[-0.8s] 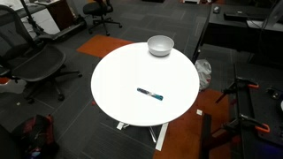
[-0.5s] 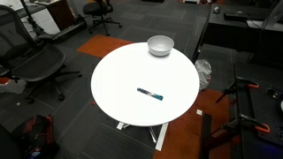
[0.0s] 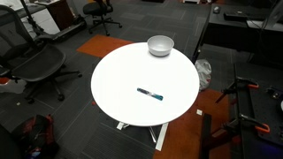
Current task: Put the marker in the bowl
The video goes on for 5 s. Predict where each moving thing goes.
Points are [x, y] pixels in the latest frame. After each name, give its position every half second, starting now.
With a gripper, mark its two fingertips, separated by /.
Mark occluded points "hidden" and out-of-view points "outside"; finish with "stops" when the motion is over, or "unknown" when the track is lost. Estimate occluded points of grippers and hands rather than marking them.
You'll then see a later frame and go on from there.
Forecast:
teal marker: [150, 94] [150, 94] [150, 94] [150, 94] [150, 94] [150, 94] [150, 94] [150, 94] [150, 94] [150, 94] [149, 82]
gripper: outside/[255, 5] [228, 20]/[223, 35] [200, 47]/[195, 64] [180, 61]/[174, 77] [167, 67]/[160, 82] [157, 71]/[149, 85] [153, 78]/[146, 92] [153, 83]/[145, 96] [151, 86]/[145, 97] [148, 91]/[146, 94] [145, 85]/[144, 87]

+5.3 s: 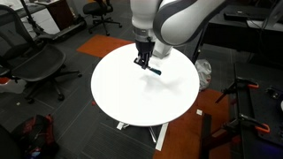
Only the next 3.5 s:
teal marker: [148, 68] [155, 44] [161, 29] [163, 26] [162, 31] [161, 37] [160, 48] [160, 48]
gripper: [146, 66]/[144, 69] [152, 41]/[150, 43] [159, 27]/[157, 29] [160, 24]/[159, 26] [160, 31]/[159, 32] [159, 34]/[157, 37] [160, 30]/[155, 37] [160, 29]/[154, 37]

